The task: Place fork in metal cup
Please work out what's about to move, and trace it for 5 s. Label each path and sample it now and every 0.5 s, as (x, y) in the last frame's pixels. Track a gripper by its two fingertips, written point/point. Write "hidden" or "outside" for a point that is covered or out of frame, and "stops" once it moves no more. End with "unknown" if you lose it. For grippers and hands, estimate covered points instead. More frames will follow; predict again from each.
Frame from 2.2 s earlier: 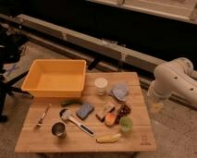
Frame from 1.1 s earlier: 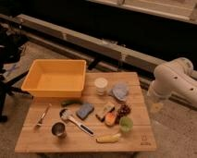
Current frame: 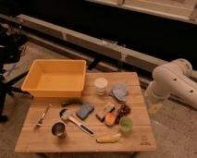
robot's right gripper: (149, 112)/(143, 94) (131, 114)/(122, 95) (109, 117)/(96, 101) (97, 120)/(82, 106) (97, 120)/(81, 106) (89, 114)/(72, 103) (65, 109)/(46, 102) (47, 107)/(27, 105) (49, 112)/(31, 111) (51, 117)/(34, 116) (48, 120)/(29, 121)

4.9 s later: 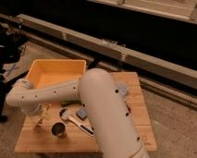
metal fork: (43, 116) (43, 116) (43, 116) (43, 116) (43, 116) (43, 116) (44, 115) (46, 114) (49, 114) (53, 114) (57, 113)
robot's right gripper: (48, 120)/(30, 120) (46, 123)/(28, 123) (45, 122)/(27, 121) (47, 121)/(30, 119) (47, 120)/(33, 119) (42, 120)/(39, 120) (42, 118)/(41, 118) (43, 115)/(42, 115) (48, 113)/(46, 112) (52, 112)/(50, 111) (58, 111)/(57, 110)

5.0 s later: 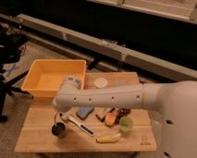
metal fork: (57, 113) (62, 114) (63, 117) (61, 120) (60, 120) (60, 119) (59, 118) (60, 119) (62, 121) (63, 122) (60, 127)
robot's right gripper: (58, 111)/(57, 110) (63, 112)/(62, 112) (65, 116)/(64, 115) (63, 118)/(62, 117) (60, 115)/(59, 115) (61, 114)/(60, 113) (61, 114)/(60, 113) (61, 115)/(60, 114) (64, 119)/(62, 118) (64, 119)/(63, 118) (62, 125)/(61, 125)

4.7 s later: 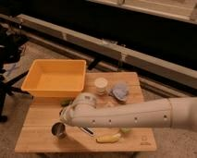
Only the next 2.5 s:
metal fork: (64, 122) (58, 130) (53, 135) (56, 135) (57, 134) (62, 137)
metal cup: (59, 130) (59, 130) (59, 130) (59, 130) (59, 130) (65, 131)
robot's right gripper: (63, 121)/(62, 120) (59, 128)/(58, 127) (54, 132)/(52, 132) (61, 133)/(51, 129) (68, 133)/(46, 126) (67, 133)/(44, 126)

